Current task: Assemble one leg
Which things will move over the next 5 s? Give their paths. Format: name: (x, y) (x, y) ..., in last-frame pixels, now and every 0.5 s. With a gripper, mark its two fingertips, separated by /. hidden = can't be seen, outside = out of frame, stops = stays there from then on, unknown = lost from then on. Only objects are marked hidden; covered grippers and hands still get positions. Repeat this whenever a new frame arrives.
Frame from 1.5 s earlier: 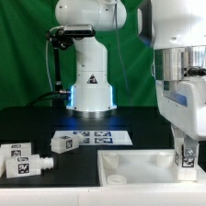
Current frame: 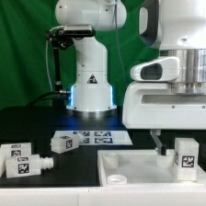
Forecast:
gripper: (165, 154)/(204, 154) (176, 153)/(194, 155) (180, 151)/(193, 156) (186, 152)/(191, 157) (175, 152)/outside (167, 153)/outside (167, 156)/(200, 155) (176, 155)/(193, 156) (180, 153)/(191, 158) (183, 153)/(186, 158) (184, 152)/(183, 157)

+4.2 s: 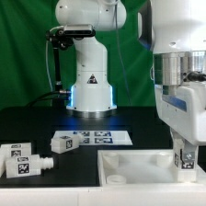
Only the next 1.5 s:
gripper: (181, 153)/(188, 158) (183, 152)/(184, 158) (184, 153)/(183, 158) (191, 129)/(192, 136)

